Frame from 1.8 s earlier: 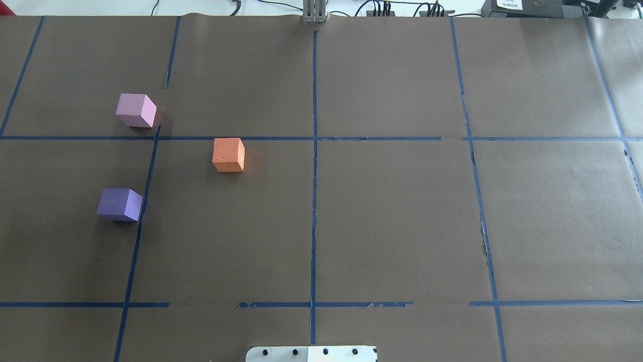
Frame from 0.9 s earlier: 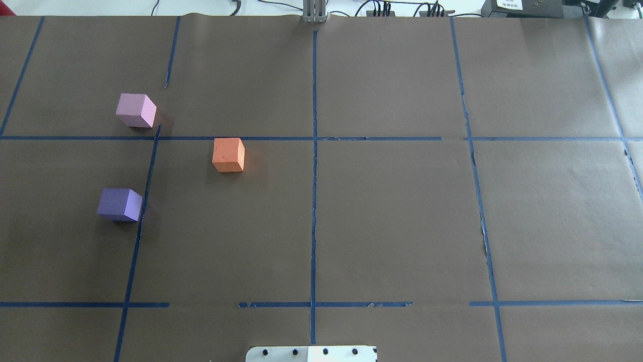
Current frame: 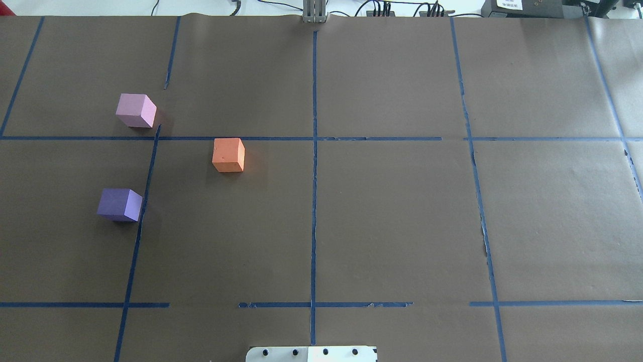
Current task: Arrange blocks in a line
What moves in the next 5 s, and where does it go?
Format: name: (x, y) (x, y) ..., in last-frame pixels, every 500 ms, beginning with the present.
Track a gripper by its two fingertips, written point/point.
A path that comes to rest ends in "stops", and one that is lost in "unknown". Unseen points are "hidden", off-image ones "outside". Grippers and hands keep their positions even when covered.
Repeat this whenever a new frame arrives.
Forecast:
orange block: (229, 155) (229, 155) (229, 155) (229, 155) (229, 155) (229, 155) (229, 155) (229, 155) (229, 155) (224, 144) (193, 118)
robot's left gripper: outside (58, 97)/(97, 101) (156, 115)/(192, 122) (194, 138)/(230, 146) (206, 144)/(243, 148) (210, 153)/(246, 154) (213, 159)/(249, 160) (213, 159)/(247, 160) (215, 160)/(244, 160) (221, 155)/(242, 155) (188, 124)/(210, 123)

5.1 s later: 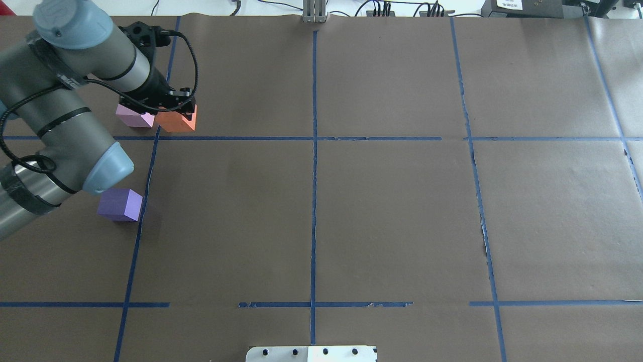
orange block: (176, 114) (115, 119) (100, 131) (113, 140) (125, 149) (129, 154) stops
robot's left gripper: (171, 120)/(193, 120) (103, 124)/(125, 125) (91, 135)/(113, 137) (99, 139)/(120, 140) (119, 153)/(139, 154) (122, 159)/(141, 159) (122, 159)/(141, 159) (116, 158)/(144, 158) (111, 156)/(145, 156) (77, 132)/(115, 131) (35, 109)/(76, 110)

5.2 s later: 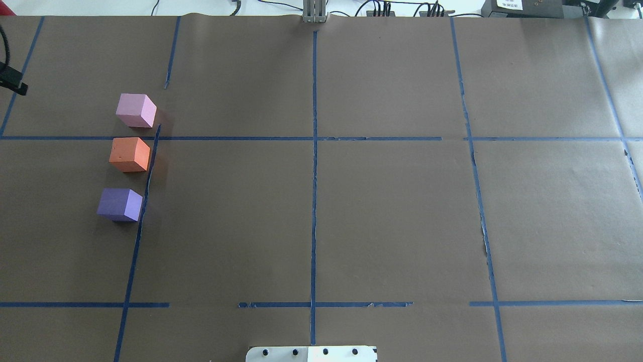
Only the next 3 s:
robot's left gripper: outside/(22, 92) outside outside outside outside outside outside

